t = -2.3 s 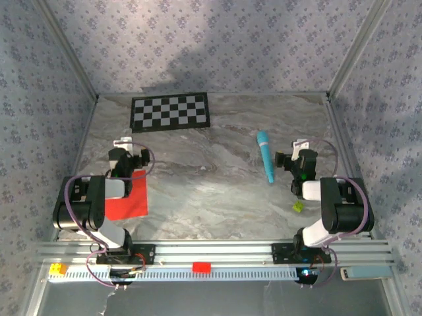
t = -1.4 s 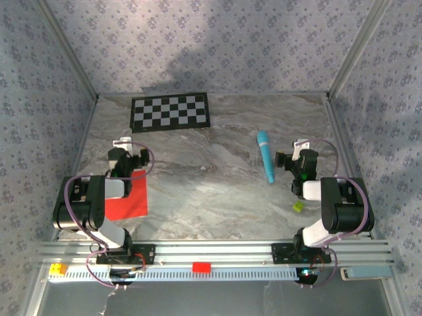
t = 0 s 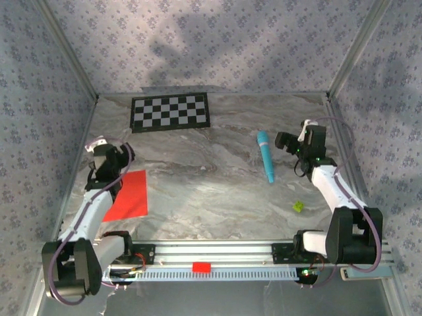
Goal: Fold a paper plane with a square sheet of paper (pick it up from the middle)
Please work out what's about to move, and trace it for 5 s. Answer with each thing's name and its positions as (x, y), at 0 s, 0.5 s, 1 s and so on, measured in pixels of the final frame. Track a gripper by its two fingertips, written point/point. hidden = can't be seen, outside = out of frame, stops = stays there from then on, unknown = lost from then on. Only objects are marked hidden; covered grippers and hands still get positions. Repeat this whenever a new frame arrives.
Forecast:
red square paper sheet: (123, 195) (123, 195) (123, 195) (142, 190) (167, 183) (192, 176) (194, 177) (195, 178) (199, 182) stops
robot's left gripper: (103, 160)/(124, 147) (114, 187)/(131, 171) (123, 201)/(138, 183) (134, 199)/(147, 180) (168, 187)/(185, 172) (192, 184)/(209, 170) (182, 175)/(200, 163) (187, 185)/(204, 171) (185, 176)/(206, 166) (186, 170)/(206, 168) (190, 173)/(210, 174)
robot's right gripper: (281, 137)/(302, 143) (249, 142)/(266, 149) (230, 154)/(248, 159) (226, 157)/(244, 163) (229, 157)/(247, 165) (240, 158)/(258, 168) (239, 158)/(256, 168) (238, 158)/(255, 168) (238, 155)/(255, 166) (240, 157)/(258, 167) (237, 161)/(255, 172)

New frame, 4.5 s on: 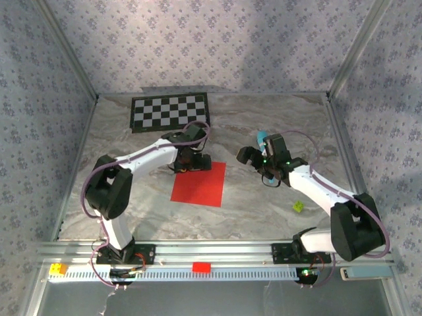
red square paper sheet: (199, 182) (199, 182) (199, 182) (199, 182) (199, 182) (199, 182) (200, 181) (208, 173) (218, 169) (216, 177) (213, 180)
robot's left gripper: (186, 170)/(206, 168) (190, 173)/(210, 174) (190, 174)/(210, 176) (190, 176)/(211, 179) (190, 180)/(211, 182) (190, 180)/(210, 182) (194, 180)/(206, 181) (205, 170)/(212, 169) (214, 167)/(219, 162) (210, 177)/(215, 173) (204, 180)/(214, 175)
robot's right gripper: (240, 157)/(258, 167) (237, 161)/(255, 172) (236, 162)/(253, 173) (236, 162)/(253, 173) (235, 163)/(253, 173) (235, 163)/(253, 174) (236, 161)/(253, 172) (248, 152)/(266, 162) (245, 150)/(261, 160) (232, 156)/(246, 164) (229, 158)/(243, 167)

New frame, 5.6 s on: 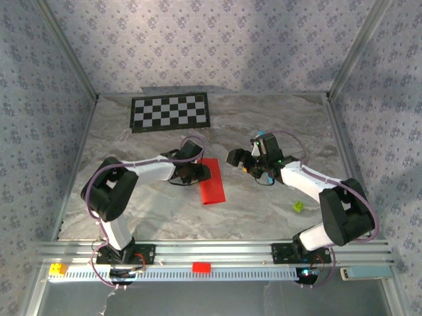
robot's left gripper: (199, 180)/(208, 177) (198, 180)/(207, 178) (198, 180)/(208, 178) (198, 180)/(208, 178) (198, 180)/(208, 178) (198, 180)/(208, 178) (197, 180)/(208, 178) (197, 181)/(208, 179) (198, 180)/(208, 178) (194, 169)/(204, 165) (209, 170)/(209, 170)
robot's right gripper: (228, 160)/(242, 168) (226, 162)/(240, 170) (225, 161)/(240, 169) (225, 162)/(240, 170) (225, 163)/(240, 172) (225, 168)/(233, 172) (221, 173)/(222, 173) (217, 175)/(217, 175) (217, 180)/(217, 180) stops

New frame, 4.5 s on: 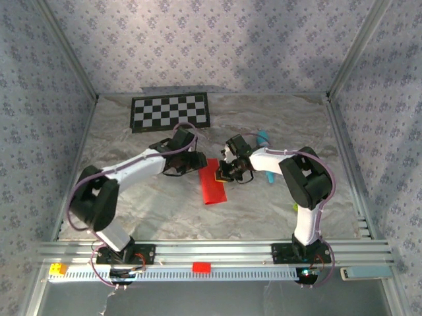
robot's left gripper: (194, 168)/(204, 165) (209, 170)/(209, 170) (205, 182)/(205, 182) (203, 182)/(203, 182) (205, 185)/(205, 185) (202, 188)/(202, 188) (205, 191)/(205, 191) (204, 193)/(204, 193) (203, 200)/(203, 200) (204, 198)/(205, 197) (206, 204)/(206, 203)

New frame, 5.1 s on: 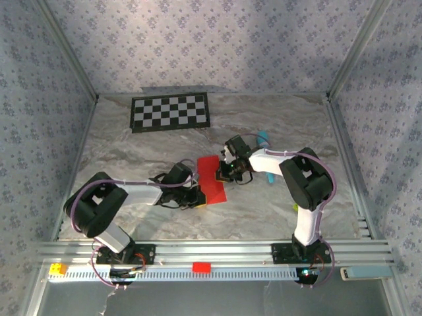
robot's left gripper: (206, 204)/(206, 204) (205, 187)/(205, 187) (204, 176)/(204, 176) (202, 177)/(202, 177) (203, 167)/(203, 167) (202, 170)/(202, 170) (201, 165)/(201, 165) (200, 164)/(200, 164) (198, 161)/(198, 161) (196, 160)/(196, 160) (192, 155)/(193, 155)

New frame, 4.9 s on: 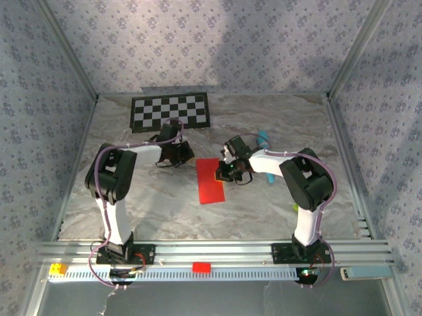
robot's left gripper: (193, 157)/(193, 157) (203, 165)/(204, 164) (203, 195)/(204, 194) (200, 194)/(202, 194) (207, 198)/(208, 198) (201, 206)/(203, 205) (203, 167)/(204, 167) (205, 165)/(205, 165) (205, 170)/(205, 170) stops
robot's right gripper: (218, 180)/(218, 180) (218, 180)/(218, 180) (218, 180)/(218, 180) (218, 180)/(218, 180) (217, 180)/(218, 180) (217, 180)/(218, 180) (217, 180)/(218, 180) (224, 177)/(227, 178) (225, 188)/(231, 191) (221, 191)/(228, 195) (219, 192)/(224, 194)

